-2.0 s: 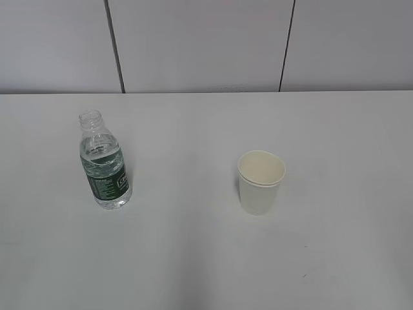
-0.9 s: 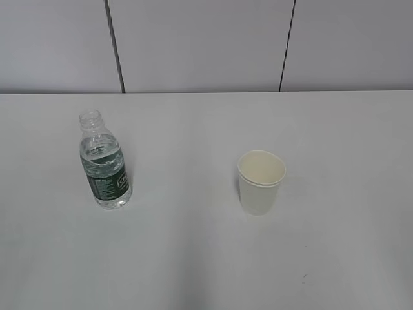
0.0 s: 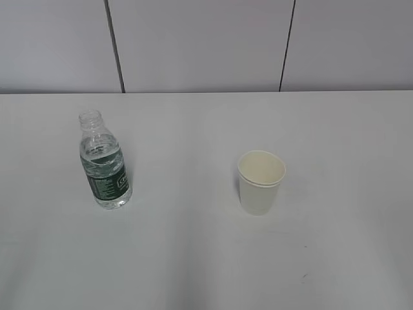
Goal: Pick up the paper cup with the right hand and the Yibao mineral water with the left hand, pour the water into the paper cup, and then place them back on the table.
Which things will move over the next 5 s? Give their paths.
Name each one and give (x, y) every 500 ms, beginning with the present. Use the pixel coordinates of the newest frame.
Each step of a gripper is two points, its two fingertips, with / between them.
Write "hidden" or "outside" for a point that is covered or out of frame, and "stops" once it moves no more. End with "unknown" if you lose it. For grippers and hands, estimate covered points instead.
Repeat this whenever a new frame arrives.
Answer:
white paper cup: (261, 181) (261, 181) (261, 181) (261, 181) (261, 181) (261, 181) (261, 181) (255, 178) (249, 172) stops
robot's right gripper: outside outside (412, 201)/outside (343, 195)/(380, 172) (304, 201)/(336, 181) (276, 210)/(303, 189) (262, 203)/(287, 185) (248, 201)/(271, 182) (240, 196)/(265, 177) (237, 188)/(264, 170) (235, 185)/(261, 167)

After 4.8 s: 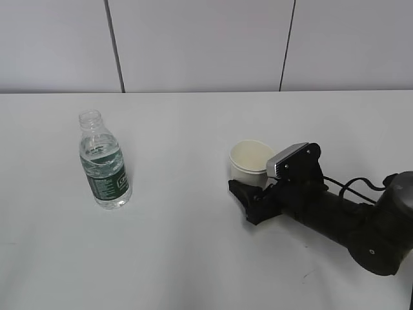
white paper cup: (251, 170) (251, 169) (257, 170) (264, 169) stops
robot's left gripper: outside outside outside outside outside outside outside/(26, 122) (44, 147)/(72, 157) (58, 155)/(84, 167) (53, 182)/(78, 194) (76, 183)/(97, 197)
robot's right gripper: (235, 186)/(261, 167) (237, 185)/(259, 171) (239, 189)/(261, 175) (250, 182)/(272, 166) stops

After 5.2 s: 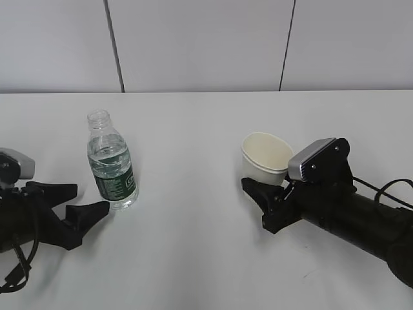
clear water bottle with green label: (112, 163) (112, 163) (112, 163) (112, 163) (111, 162) (111, 162) (110, 161) (110, 160) (105, 145) (109, 151) (118, 150)
white paper cup: (265, 165) (265, 165) (265, 165) (265, 165) (265, 165) (265, 165) (265, 165) (265, 165) (255, 163) (246, 154) (239, 152)
robot's left gripper: (81, 193)/(102, 206) (92, 183)/(114, 198) (104, 165)/(123, 181) (110, 161)/(128, 176) (112, 162)/(129, 177) (114, 165)/(128, 178) (115, 166)/(127, 178) (115, 166)/(127, 177) (110, 151)/(122, 164) (114, 158)/(124, 171) (130, 165)/(140, 179)
robot's right gripper: (248, 184)/(270, 167) (248, 184)/(270, 167) (248, 184)/(270, 167) (248, 184)/(270, 167) (248, 184)/(270, 167) (248, 184)/(270, 167) (248, 184)/(270, 167) (248, 184)/(270, 167) (239, 183)/(260, 165) (228, 167)/(248, 149) (226, 169)/(245, 150)

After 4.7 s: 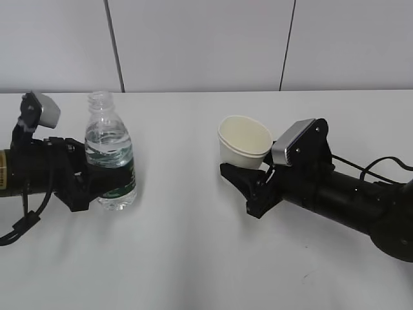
clear water bottle with green label: (110, 154) (123, 147) (136, 139) (144, 135) (143, 135) (143, 132) (143, 132) (146, 132) (146, 131) (143, 127) (140, 123)
white paper cup: (243, 149) (235, 154) (228, 158) (220, 161) (214, 162) (210, 165) (204, 166) (192, 167) stops
robot's left gripper: (117, 162)/(127, 175) (135, 156)/(144, 169) (145, 150)/(155, 165) (143, 140)/(153, 156) (142, 136)/(151, 155) (142, 133)/(150, 152) (143, 128)/(149, 150) (145, 128)/(150, 151) (145, 130)/(148, 153) (141, 120)/(142, 145) (142, 115)/(141, 139)
robot's right gripper: (227, 169)/(246, 150) (226, 175)/(245, 156) (219, 175)/(238, 156) (208, 181)/(225, 161) (201, 180)/(216, 159) (196, 181)/(210, 159) (195, 185)/(208, 162) (183, 190)/(195, 166) (187, 187)/(200, 165) (186, 183)/(200, 161) (183, 186)/(196, 164)

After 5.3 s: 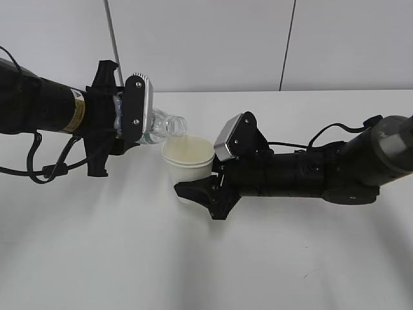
clear water bottle with green label: (139, 121) (138, 118) (139, 100) (137, 101) (136, 103) (135, 103) (135, 104) stops
robot's left gripper: (139, 112)/(138, 136) (136, 108)/(134, 131) (140, 87)/(138, 111) (140, 87)/(138, 110) (141, 86)/(137, 110) (139, 85)/(133, 108) (136, 84)/(130, 107) (136, 84)/(130, 107) stops
robot's right gripper: (181, 188)/(194, 166) (183, 190)/(195, 167) (186, 185)/(200, 164) (184, 178)/(198, 158) (179, 184)/(192, 162) stops

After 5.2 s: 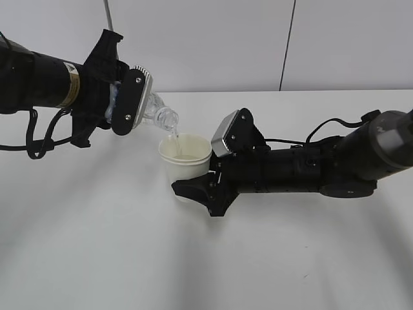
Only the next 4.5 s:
clear water bottle with green label: (132, 103) (132, 103) (131, 104) (131, 104) (131, 105) (135, 100) (141, 94) (145, 93) (130, 91) (110, 99)
white paper cup: (186, 167) (186, 168) (186, 168) (186, 169) (186, 169) (186, 168) (186, 168) (191, 165) (196, 161) (219, 153)
robot's left gripper: (134, 82)/(127, 105) (134, 82)/(127, 105) (134, 82)/(127, 105) (134, 83)/(127, 105) (134, 83)/(127, 104) (134, 83)/(127, 104) (138, 84)/(137, 106) (139, 98)/(148, 117) (128, 93)/(142, 106) (102, 112)/(118, 122)
robot's right gripper: (178, 187)/(191, 165) (178, 187)/(191, 165) (179, 188)/(191, 165) (179, 188)/(191, 166) (179, 188)/(191, 166) (179, 188)/(191, 166) (179, 188)/(191, 165) (183, 184)/(196, 162) (187, 180)/(200, 159) (204, 171)/(217, 153)

